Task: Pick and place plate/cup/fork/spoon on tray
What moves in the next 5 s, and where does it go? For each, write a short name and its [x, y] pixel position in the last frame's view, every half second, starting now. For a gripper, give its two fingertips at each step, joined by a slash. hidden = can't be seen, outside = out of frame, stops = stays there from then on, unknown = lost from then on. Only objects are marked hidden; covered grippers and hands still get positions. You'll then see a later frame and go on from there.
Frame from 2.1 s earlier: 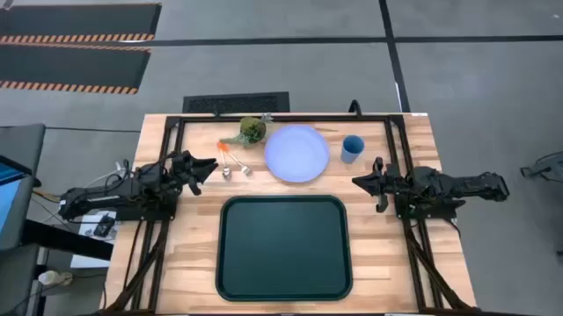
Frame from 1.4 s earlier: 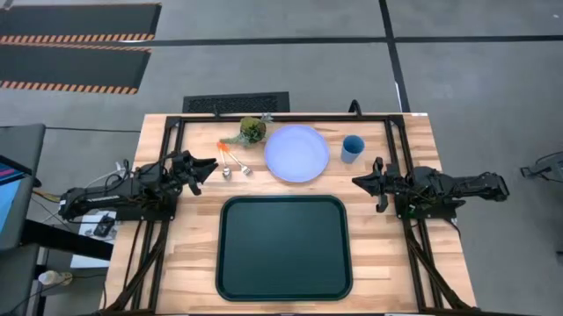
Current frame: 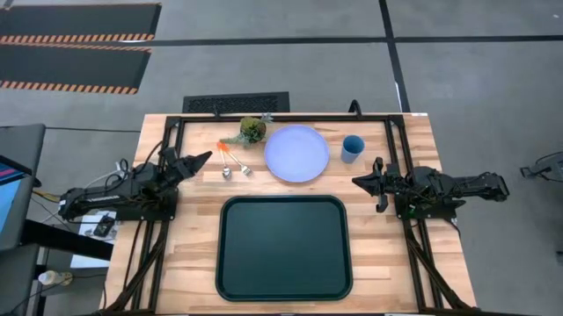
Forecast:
blue cup: [352, 149] [352, 149] [352, 149] [352, 149] [352, 149] [352, 149] [354, 150] [347, 165] [340, 179] [336, 192] [332, 205]
robot's left gripper: [212, 152]/[211, 153] [200, 141]/[197, 140] [191, 131]/[187, 133] [208, 130]/[213, 132] [220, 140]/[229, 142] [221, 140]/[230, 142] [221, 144]/[230, 146] stops
robot's right gripper: [351, 180]/[351, 179] [352, 179]/[352, 177] [388, 136]/[386, 135] [378, 126]/[389, 124] [367, 142]/[379, 140] [360, 146]/[371, 145] [357, 150]/[366, 149] [363, 146]/[363, 146] [343, 184]/[343, 184] [339, 204]/[339, 204] [337, 202]/[337, 202]

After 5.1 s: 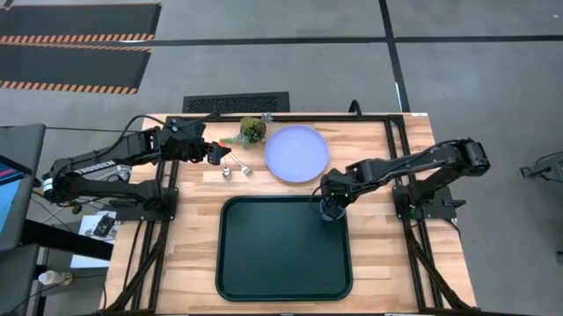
lavender plate: [296, 153] [296, 153] [296, 153] [296, 153] [296, 153] [296, 153] [296, 154] [296, 157] [296, 160] [306, 141] [312, 157]
robot's right gripper: [336, 202]/[337, 201] [334, 201]/[335, 200] [334, 200]/[335, 199] [335, 201]/[337, 199] [334, 203]/[338, 198] [331, 194]/[338, 187] [330, 154]/[339, 150] [322, 153]/[333, 150] [324, 158]/[328, 157] [336, 136]/[336, 136] [340, 140]/[340, 140]

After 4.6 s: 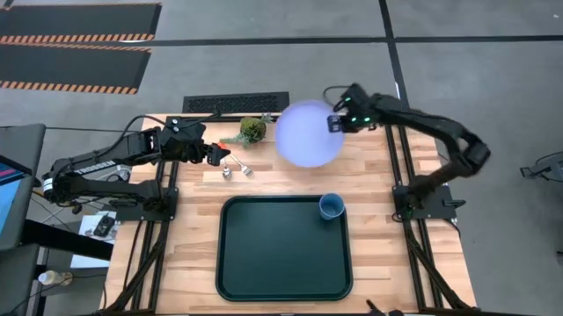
lavender plate: [309, 133] [312, 163] [309, 238] [301, 261] [306, 265] [308, 261] stops
robot's left gripper: [220, 148]/[229, 151] [220, 148]/[229, 151] [220, 153]/[229, 156] [221, 153]/[229, 158] [219, 154]/[228, 159] [219, 154]/[228, 159] [219, 154]/[228, 159] [219, 154]/[228, 159] [219, 154]/[228, 160] [217, 153]/[226, 163] [229, 163]/[229, 175]
robot's right gripper: [337, 130]/[337, 130] [340, 155]/[340, 155] [342, 235]/[342, 235] [336, 260]/[336, 260] [341, 262]/[341, 262] [343, 256]/[343, 256] [341, 256]/[342, 256] [342, 255]/[346, 254] [340, 256]/[348, 255] [346, 233]/[355, 232] [345, 228]/[354, 225]

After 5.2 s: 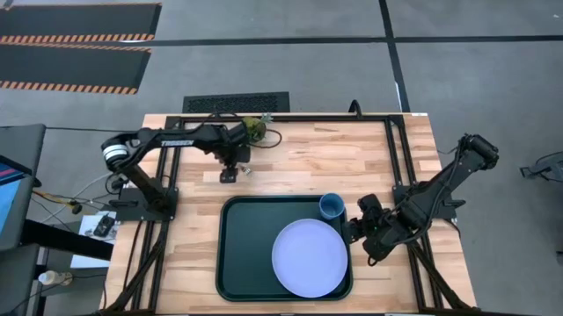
orange-handled fork: [236, 159] [236, 159] [236, 159] [236, 159] [236, 159] [234, 160] [241, 159] [254, 149] [257, 154] [255, 160] [255, 161]
orange-handled spoon: hidden [223, 162] hidden hidden hidden [223, 164] [221, 169] [220, 176] stops
robot's left gripper: [239, 160]/[238, 172] [245, 156]/[241, 169] [242, 152]/[238, 164] [242, 156]/[237, 168] [242, 157]/[237, 169] [239, 164]/[239, 164] [246, 160]/[246, 161] [261, 146]/[261, 146] [264, 147]/[264, 147] [259, 154]/[259, 154] [253, 154]/[253, 154]
robot's right gripper: [345, 227]/[354, 224] [345, 228]/[354, 225] [345, 228]/[354, 225] [345, 227]/[354, 224] [344, 228]/[353, 225] [344, 229]/[352, 226] [336, 221]/[344, 219] [313, 180]/[323, 178] [285, 138]/[295, 133] [279, 140]/[288, 133] [298, 137]/[306, 130]

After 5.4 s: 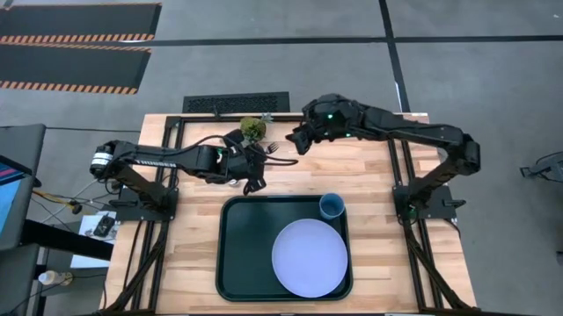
orange-handled fork: [255, 162] [252, 162] [252, 162] [252, 162] [252, 162] [253, 164] [258, 185] [259, 209] [259, 232] [259, 252] [259, 254]
robot's left gripper: [259, 154]/[259, 154] [255, 154]/[255, 154] [254, 154]/[254, 154] [256, 154]/[256, 154] [259, 153]/[259, 153] [262, 156]/[262, 158] [246, 161]/[251, 174] [221, 147]/[226, 159] [218, 149]/[223, 161] stops
robot's right gripper: [284, 138]/[292, 132] [276, 143]/[283, 136] [269, 149]/[277, 142] [271, 147]/[278, 141] [273, 146]/[275, 144] [276, 145]/[276, 145] [277, 156]/[277, 156] [264, 201]/[264, 201] [257, 216]/[257, 216] [256, 226]/[256, 226] [257, 229]/[257, 229]

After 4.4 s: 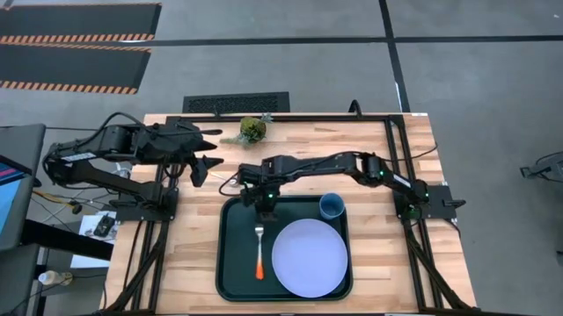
orange-handled fork: [259, 251] [259, 254] [257, 260] [257, 260] [257, 257] [257, 255] [258, 255] [257, 257] [257, 260] stops
robot's right gripper: [258, 224]/[258, 224] [257, 229]/[257, 229] [256, 231]/[256, 231] [258, 232]/[258, 232] [257, 229]/[257, 229] [257, 229]/[257, 227] [257, 231]/[257, 227] [257, 236]/[255, 227] [257, 238]/[256, 229] [256, 240]/[255, 231] [264, 209]/[265, 200]

